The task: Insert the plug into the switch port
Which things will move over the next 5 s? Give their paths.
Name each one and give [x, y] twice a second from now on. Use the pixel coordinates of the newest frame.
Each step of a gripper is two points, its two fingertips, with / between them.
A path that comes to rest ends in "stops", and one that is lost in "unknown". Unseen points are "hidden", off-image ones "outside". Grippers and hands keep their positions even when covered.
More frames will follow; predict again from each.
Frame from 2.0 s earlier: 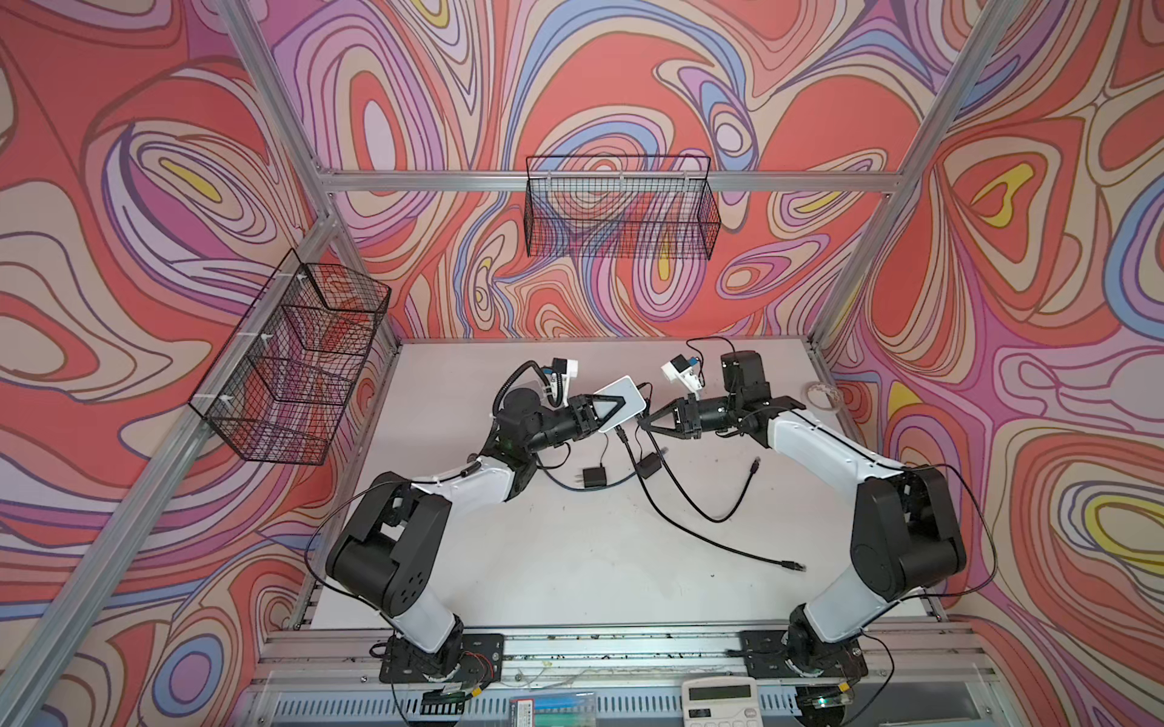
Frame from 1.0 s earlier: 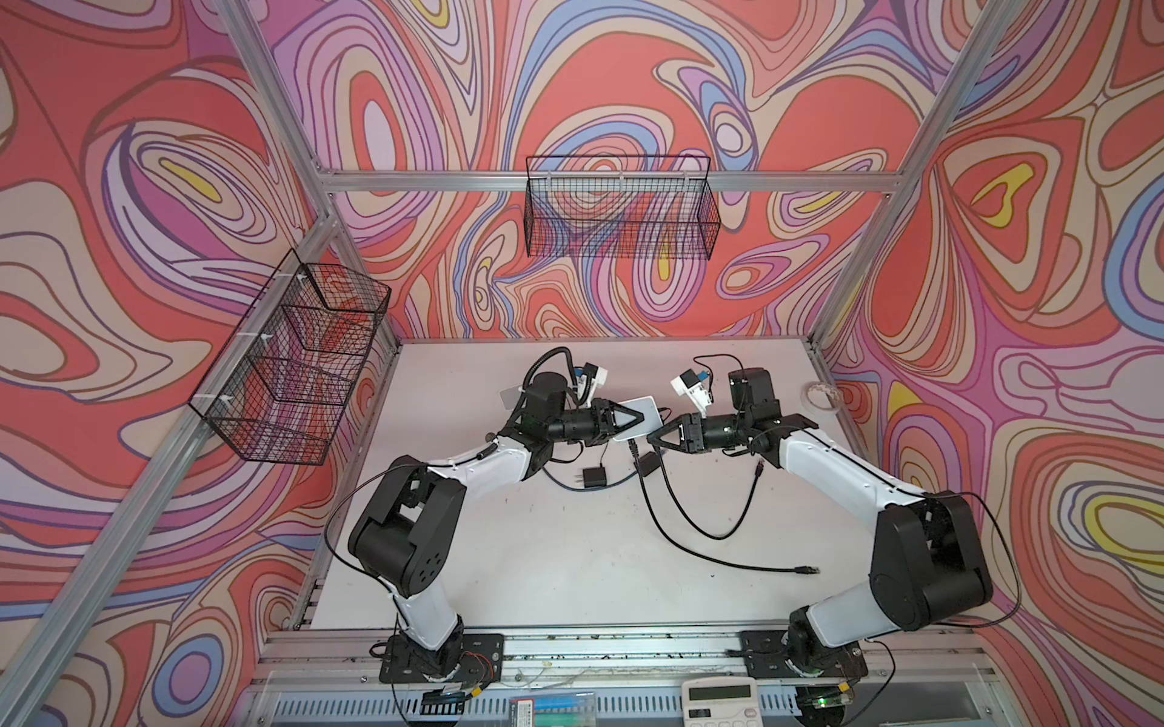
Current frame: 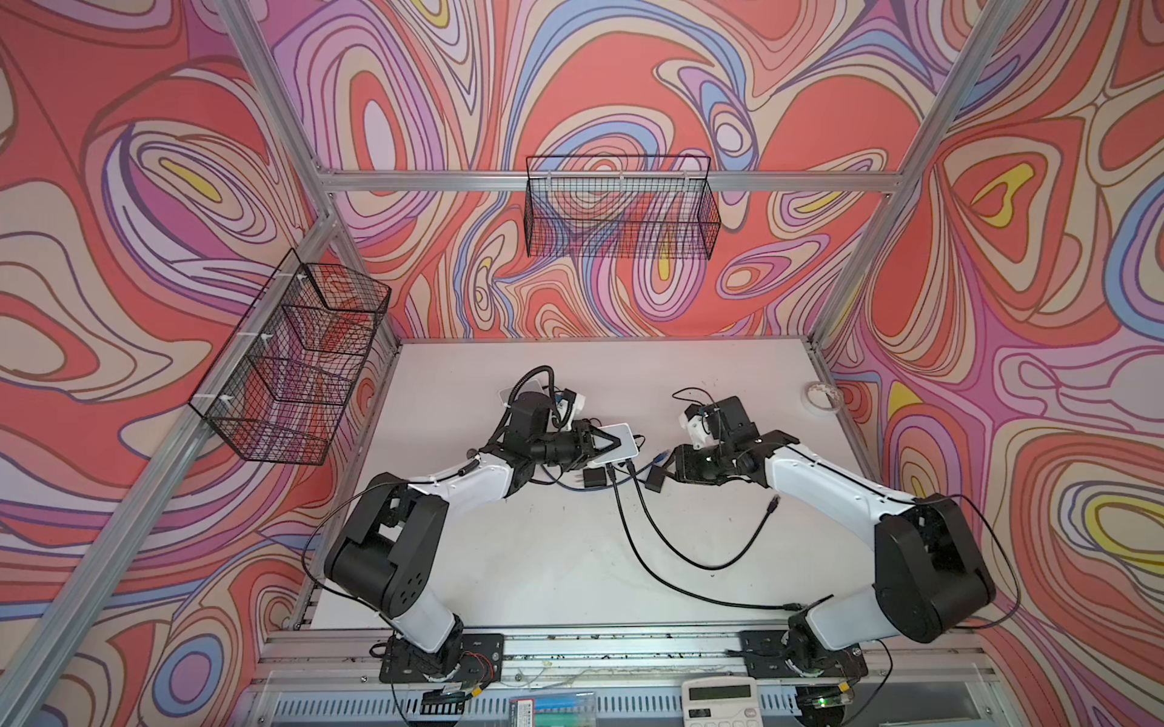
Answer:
white network switch: [615, 445] [609, 453] [613, 451] [620, 446] [637, 437] [670, 419] [690, 409] [688, 410] [682, 411] stops
black power adapter: [655, 478] [655, 480] [666, 473] [681, 463] [705, 456] [743, 450] [768, 448] stops
black ethernet cable: [689, 593] [674, 593] [676, 593] [682, 594] [693, 589] [710, 577] [722, 566] [723, 560] [721, 555] stops
black ethernet cable: [693, 562] [688, 568] [690, 569] [693, 569] [705, 565] [730, 554] [748, 545] stops
robot's left gripper: [615, 448]/[619, 444] [610, 459]/[615, 455] [609, 456]/[613, 452] [607, 459]/[612, 455] [648, 432]/[654, 429] [685, 419]/[690, 416] [698, 411]/[702, 409] [693, 417]/[698, 414] [685, 417]/[693, 412] [668, 414]/[682, 407] [654, 411]/[684, 397]
robot's right gripper: [663, 471]/[677, 473] [653, 479]/[671, 483] [645, 474]/[664, 479] [651, 472]/[665, 476] [720, 434]/[733, 440] [747, 434]/[760, 441] [770, 439]/[783, 447] [769, 444]/[782, 451] stops

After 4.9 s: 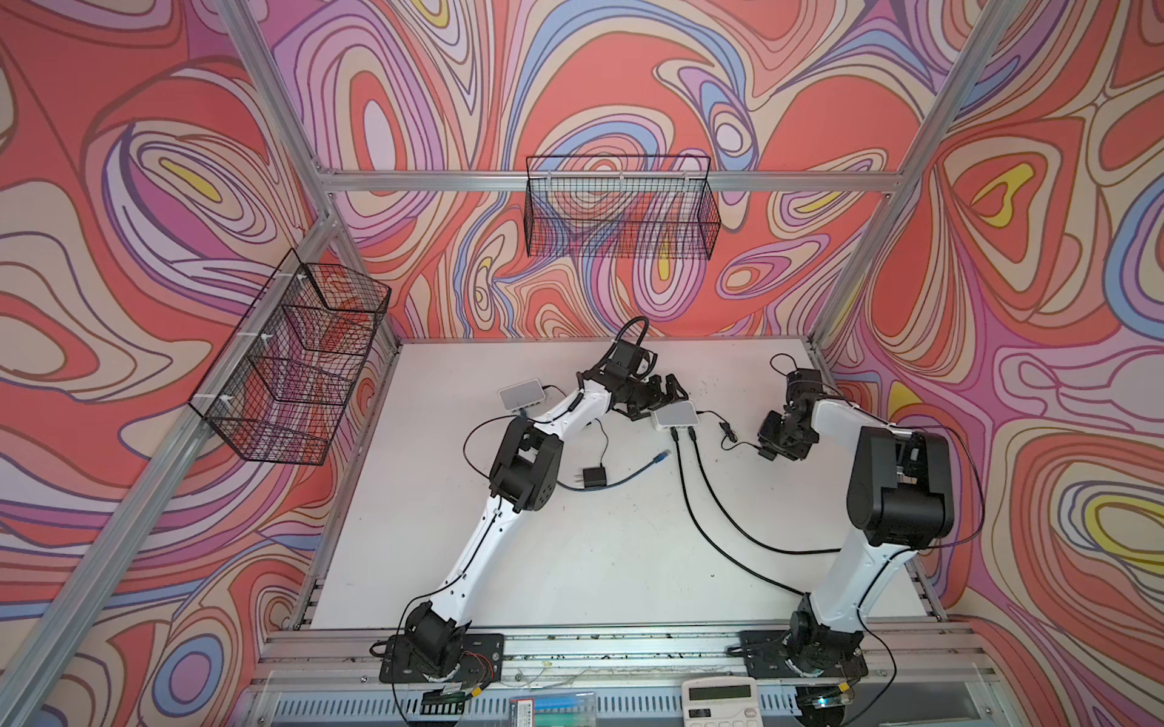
robot's left gripper: [657, 411]/[686, 397] [633, 411]/[665, 396] [613, 422]/[648, 409] [607, 401]/[648, 392] [565, 408]/[611, 402] [491, 411]/[544, 409] [455, 420]/[508, 421] [440, 449]/[488, 448] stops
robot's right gripper: [762, 443]/[777, 451] [755, 443]/[776, 455] [751, 444]/[788, 465] [763, 420]/[803, 440] [755, 402]/[792, 420] [741, 393]/[779, 399] [704, 385]/[748, 378] [718, 413]/[762, 411] [721, 423]/[765, 422] [737, 436]/[780, 438] [735, 412]/[776, 415]

